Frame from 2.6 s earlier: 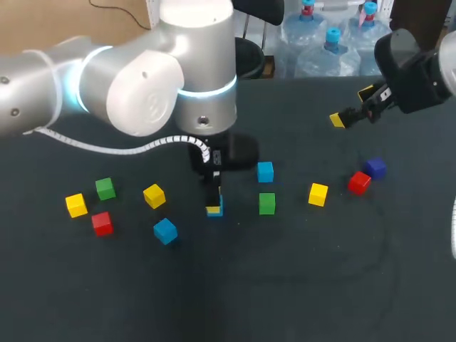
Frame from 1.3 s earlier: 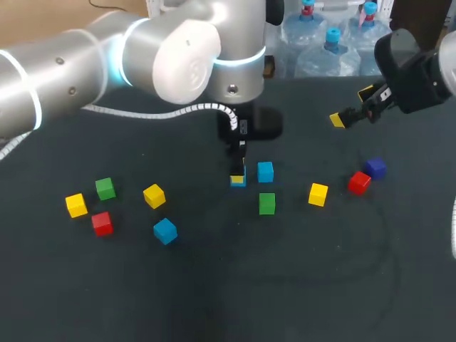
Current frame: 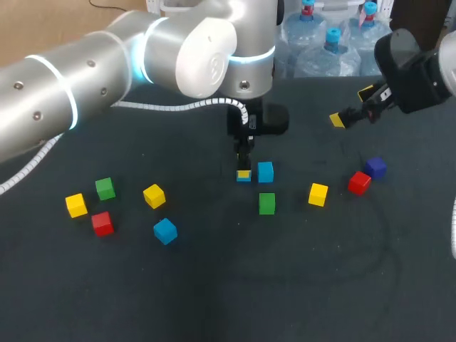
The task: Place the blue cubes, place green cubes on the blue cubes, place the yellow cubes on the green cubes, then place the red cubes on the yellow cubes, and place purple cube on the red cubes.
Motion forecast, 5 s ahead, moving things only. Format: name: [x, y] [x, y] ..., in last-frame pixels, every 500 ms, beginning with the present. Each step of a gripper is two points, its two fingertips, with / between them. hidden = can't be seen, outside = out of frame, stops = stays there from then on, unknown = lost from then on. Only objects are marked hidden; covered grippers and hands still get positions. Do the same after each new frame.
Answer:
robot's left gripper: [244, 165]/[244, 174] [245, 165]/[245, 174] [244, 166]/[245, 175] [245, 167]/[245, 175] [245, 167]/[245, 175] [243, 154]/[245, 179] [222, 147]/[224, 172] [204, 158]/[197, 184] [182, 167]/[170, 196] [174, 195]/[153, 227] [181, 211]/[155, 246]

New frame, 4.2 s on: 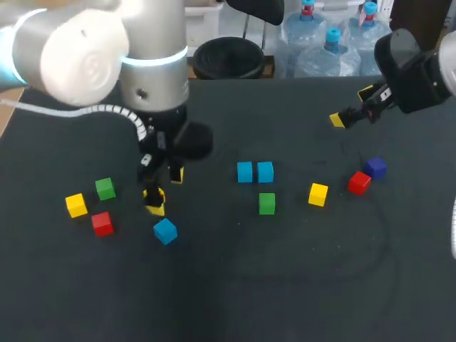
blue cube: [165, 231] [165, 231] [165, 231] [165, 231] [165, 231] [166, 230] [171, 223] [178, 207] [194, 192] [205, 184] [215, 177]
robot's left gripper: [178, 180]/[161, 209] [173, 201]/[151, 235] [176, 215]/[149, 250] [178, 213]/[155, 247] [176, 219]/[159, 245] [172, 225]/[164, 237] [176, 218]/[169, 230] [185, 201]/[180, 212] [200, 186]/[196, 197] [213, 175]/[211, 185] [218, 171]/[218, 180]

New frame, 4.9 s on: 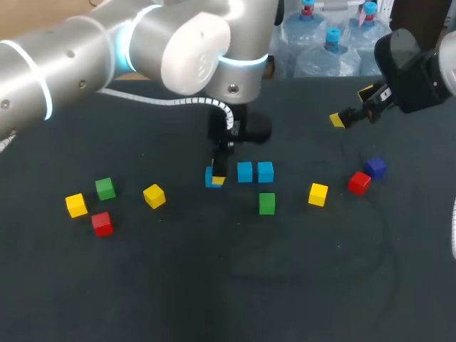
blue cube: [214, 177] [218, 176] [221, 175] [224, 174] stops
robot's left gripper: [218, 171]/[218, 181] [225, 169]/[226, 178] [228, 170]/[228, 178] [229, 169]/[229, 178] [229, 168]/[229, 177] [229, 168]/[229, 177] [231, 158]/[232, 181] [221, 152]/[223, 177] [222, 162]/[223, 172] [224, 164]/[224, 173] [225, 166]/[225, 174]

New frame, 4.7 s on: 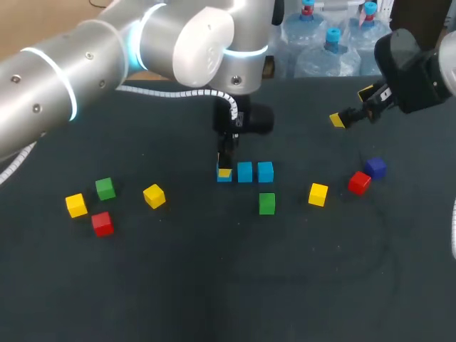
robot's left gripper: [224, 165]/[224, 174] [225, 167]/[225, 175] [225, 168]/[225, 176] [225, 168]/[225, 176] [224, 167]/[224, 176] [224, 166]/[224, 175] [226, 163]/[226, 181] [220, 147]/[221, 172] [218, 155]/[219, 178] [218, 164]/[218, 172] [219, 164]/[219, 173]

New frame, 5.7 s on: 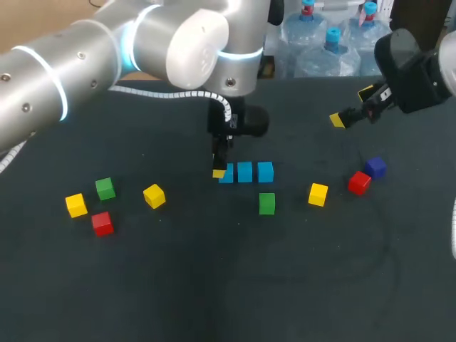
robot's left gripper: [219, 166]/[218, 175] [216, 156]/[219, 181] [213, 153]/[216, 178] [213, 153]/[216, 178] [210, 137]/[216, 163] [183, 130]/[202, 158] [177, 148]/[196, 179] [150, 121]/[177, 150] [100, 131]/[140, 156] [99, 107]/[138, 136] [101, 104]/[139, 132]

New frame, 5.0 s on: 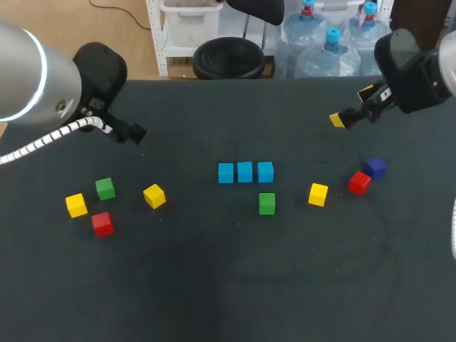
robot's right gripper: [335, 121]/[362, 98] [329, 120]/[353, 92] [295, 145]/[311, 116] [291, 169]/[298, 139] [291, 185]/[291, 154] [285, 175]/[287, 158] [293, 173]/[293, 173] [282, 174]/[282, 174] [280, 174]/[280, 174] stops

